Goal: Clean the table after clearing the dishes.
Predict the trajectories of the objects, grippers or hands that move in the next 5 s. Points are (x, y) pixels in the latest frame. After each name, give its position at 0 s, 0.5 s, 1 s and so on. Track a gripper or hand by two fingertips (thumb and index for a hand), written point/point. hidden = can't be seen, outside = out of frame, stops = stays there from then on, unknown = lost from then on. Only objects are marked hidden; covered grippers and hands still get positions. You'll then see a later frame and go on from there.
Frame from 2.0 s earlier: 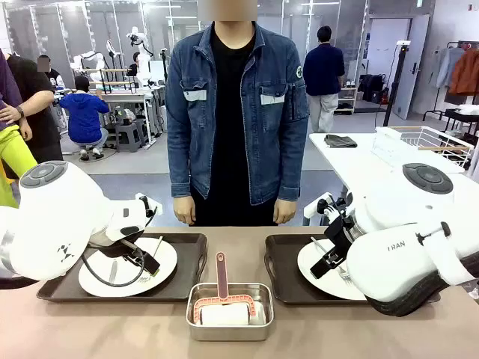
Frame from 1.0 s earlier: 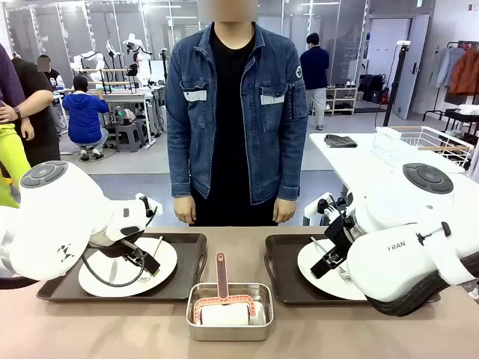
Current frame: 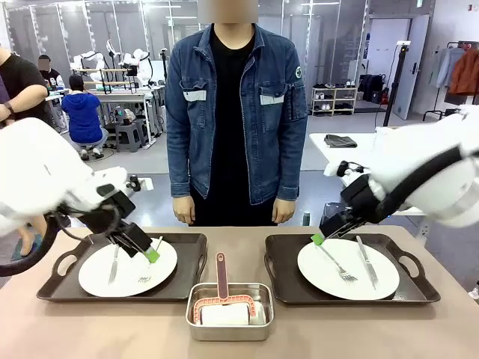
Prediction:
dark brown tray: (350, 269) (350, 269) (350, 269) (350, 269) (350, 269) (350, 269) (350, 269) (341, 263) (336, 226) (350, 182) (355, 169)
white plate: (348, 269) (348, 269) (348, 269) (348, 269) (348, 269) (348, 269) (348, 269) (341, 260) (339, 222) (352, 179) (352, 166)
metal fork: (335, 262) (335, 262) (335, 262) (335, 262) (335, 262) (335, 262) (335, 262) (327, 255) (328, 221) (347, 182) hidden
metal table knife: (367, 263) (367, 263) (367, 263) (367, 263) (367, 263) (367, 263) (367, 263) (357, 253) (345, 216) (352, 178) hidden
hand on the left: (195, 221)/(190, 224) (195, 221)/(191, 224) (195, 221)/(192, 225) (196, 221)/(193, 225) (205, 220)/(202, 224) (233, 214)/(232, 219) (263, 251)/(262, 271) (269, 263)/(274, 280) (300, 234)/(309, 248) (345, 191)/(353, 199) (366, 174)/(370, 181)
hand on the right: (272, 219)/(276, 223) (272, 219)/(276, 223) (272, 219)/(276, 223) (274, 221)/(278, 224) (292, 219)/(296, 223) (350, 212)/(357, 217) (391, 238)/(403, 248) (366, 230)/(379, 232) (335, 198)/(345, 199) (332, 165)/(340, 165) outside
robot's left gripper: (154, 262)/(136, 254) (103, 233)/(105, 249) (32, 216)/(44, 244) outside outside stops
robot's right gripper: (336, 234)/(315, 241) (354, 235)/(347, 222) (425, 236)/(425, 213) outside outside outside outside outside outside outside (394, 191)/(379, 178)

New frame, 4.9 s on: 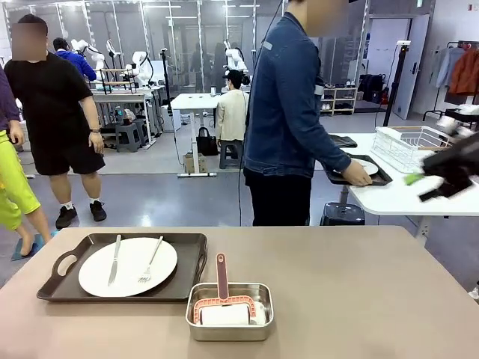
dark brown tray: (355, 170) (357, 166) (359, 162) stops
white plate: (352, 167) (355, 163) (358, 159) (359, 156) (359, 156) (359, 156) hidden hidden hidden (359, 156) (359, 156)
hand on the left: (367, 176)/(371, 182) (364, 169)/(367, 176) (362, 161)/(362, 169) (363, 154)/(360, 160) (363, 149)/(359, 155) (363, 146)/(358, 151) outside outside (369, 116)/(365, 123) (399, 126)/(394, 133) (376, 140)/(372, 146)
robot's right gripper: (416, 199)/(402, 182) (328, 181)/(314, 183) (269, 205)/(261, 215) (244, 219)/(241, 229) (244, 217)/(240, 227) (243, 219)/(241, 228) (231, 248)/(231, 251) (222, 254)/(223, 258) (222, 266)/(223, 269) (223, 276)/(224, 277) (223, 279)/(224, 280)

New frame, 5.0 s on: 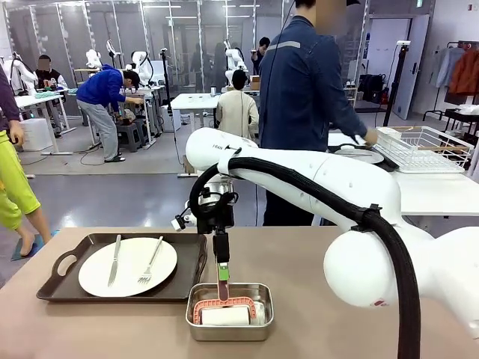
pink lint roller: (225, 301) (224, 296) (223, 249) (246, 199) (252, 201) (259, 203) (265, 206) (273, 213) (281, 221) (289, 226) (298, 229)
hand on the left: (376, 140)/(372, 146) (360, 148)/(356, 153) outside (358, 121)/(353, 130) outside outside outside outside outside outside outside
robot's right gripper: (223, 279)/(224, 280) (223, 275)/(223, 276) (226, 231)/(224, 232) (257, 185)/(253, 182) (275, 186)/(271, 181) (282, 200)/(278, 194) (279, 197)/(274, 191) (278, 196)/(274, 190) (294, 208)/(289, 203) (302, 222)/(295, 218) (294, 237)/(287, 234)

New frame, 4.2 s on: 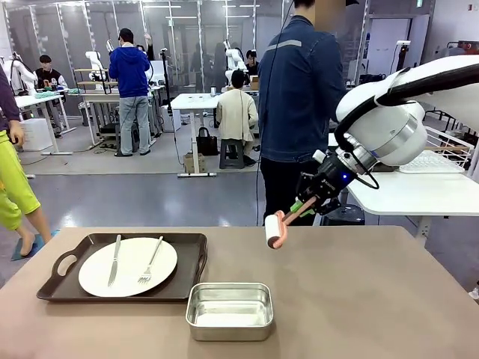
pink lint roller: (284, 224) (293, 227) (301, 231) (310, 235) (318, 238) (326, 242) (335, 246) (343, 249) (352, 253) (360, 257) (369, 259)
hand on the left: outside outside outside outside outside outside outside outside outside (445, 108)/(451, 107) (372, 155)/(367, 162)
robot's right gripper: (299, 215)/(293, 210) (298, 227)/(291, 224) (297, 240)/(289, 237) (304, 246)/(297, 243) (336, 247)/(329, 244) (370, 246)/(363, 243) (370, 246)/(363, 243) (370, 246)/(363, 243) (370, 241)/(363, 238) (374, 244)/(367, 241) (384, 249)/(377, 245)

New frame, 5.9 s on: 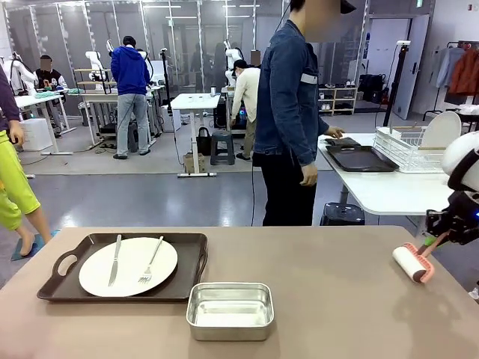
pink lint roller: (418, 259) (433, 259) (430, 255) (430, 252) (432, 252) (433, 251) (381, 245) (296, 233) (251, 263) (237, 266) (233, 273)
hand on the left: (316, 180)/(308, 185) (319, 183)/(311, 189) (312, 179)/(306, 185) (252, 193)/(248, 197) (193, 198)/(191, 203) (183, 209)/(182, 213) (189, 217)/(187, 221) (182, 221)/(180, 226) stops
hand on the right: (338, 138)/(345, 133) outside outside (303, 181)/(305, 185) (273, 194)/(275, 201) (267, 209)/(269, 216) (270, 217)/(272, 223) (268, 219)/(270, 224) (272, 222)/(275, 226) stops
robot's right gripper: (434, 245)/(426, 242) (448, 246)/(439, 244) (444, 244)/(435, 242) (444, 240)/(435, 238) (447, 239)/(438, 238) (447, 239)/(438, 237) (423, 217)/(415, 217) (309, 199)/(305, 203) (253, 242)/(252, 248) (236, 241)/(235, 247) (235, 246)/(234, 252)

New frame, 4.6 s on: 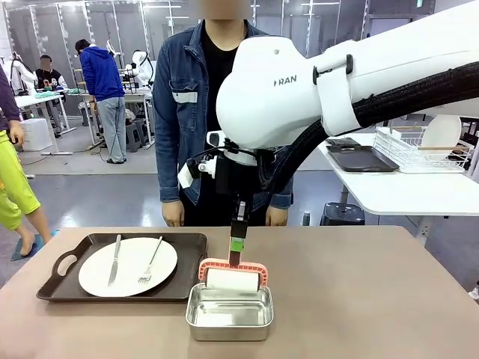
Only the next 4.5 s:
pink lint roller: (234, 267) (232, 274) (231, 282) (231, 288) stops
hand on the left: (183, 222)/(179, 227) (183, 222)/(179, 227) (183, 223)/(179, 227) (183, 223)/(179, 227) (183, 223)/(180, 227) (188, 223)/(185, 227) (190, 223)/(187, 227) (190, 223)/(187, 227) stops
hand on the right: (267, 223)/(271, 227) (268, 223)/(272, 227) (269, 223)/(273, 227) (270, 223)/(274, 227) (270, 223)/(274, 227) (274, 223)/(277, 227) (276, 223)/(279, 227) stops
robot's right gripper: (237, 243)/(235, 249) (233, 249)/(231, 255) (229, 260)/(227, 265) (232, 268)/(230, 274) (234, 255)/(227, 274) (235, 250)/(229, 270) (236, 250)/(230, 270) (235, 250)/(230, 269) (248, 233)/(239, 246) (301, 243)/(292, 233)

